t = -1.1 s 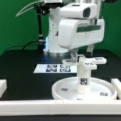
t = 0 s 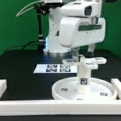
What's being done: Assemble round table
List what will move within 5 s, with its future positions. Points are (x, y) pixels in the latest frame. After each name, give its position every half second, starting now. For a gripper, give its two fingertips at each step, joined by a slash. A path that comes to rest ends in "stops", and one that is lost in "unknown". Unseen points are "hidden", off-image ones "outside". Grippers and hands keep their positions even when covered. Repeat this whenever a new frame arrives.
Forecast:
gripper: (77, 61)/(88, 58) (78, 62)/(89, 58) (79, 60)/(89, 57) (77, 59)/(87, 55) (81, 59)/(92, 55) (80, 61)/(91, 57) (78, 62)/(89, 58) (77, 62)/(88, 58) (76, 64)/(88, 59) (77, 64)/(87, 60) (78, 64)/(86, 61)

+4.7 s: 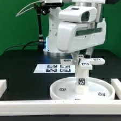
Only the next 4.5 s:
white cross-shaped table base: (82, 62) (83, 62) (84, 62) stops
gripper: (78, 64)/(86, 61) (77, 63)/(87, 61) (77, 62)/(92, 62) (78, 61)/(93, 63) (79, 61)/(91, 63) (83, 60)/(88, 64) (85, 60)/(86, 64) (89, 60)/(83, 64) (89, 60)/(82, 65) (90, 48)/(83, 51)

